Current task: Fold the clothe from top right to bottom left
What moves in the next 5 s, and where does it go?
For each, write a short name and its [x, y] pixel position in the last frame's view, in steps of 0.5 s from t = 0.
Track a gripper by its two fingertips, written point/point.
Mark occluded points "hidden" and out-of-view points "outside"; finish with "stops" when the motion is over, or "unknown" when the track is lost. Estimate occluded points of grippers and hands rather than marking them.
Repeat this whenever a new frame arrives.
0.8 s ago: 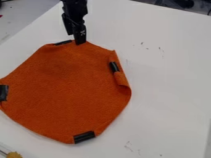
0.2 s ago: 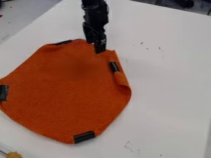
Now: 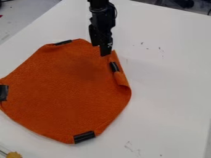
orange cloth with black tape: [67, 90] [67, 90] [66, 90] [66, 90] [66, 90] [66, 90] [66, 90] [66, 90] [66, 90] [66, 90] [62, 90]
black robot gripper: [95, 46]/[105, 55] [104, 58]/[119, 68] [110, 58]/[126, 67] [110, 57]/[125, 66] [107, 51]/[123, 61] [103, 46]/[120, 58] [101, 53]/[117, 64] [106, 59]/[122, 69] [109, 62]/[120, 70] [111, 63]/[116, 66] [96, 45]/[100, 46]

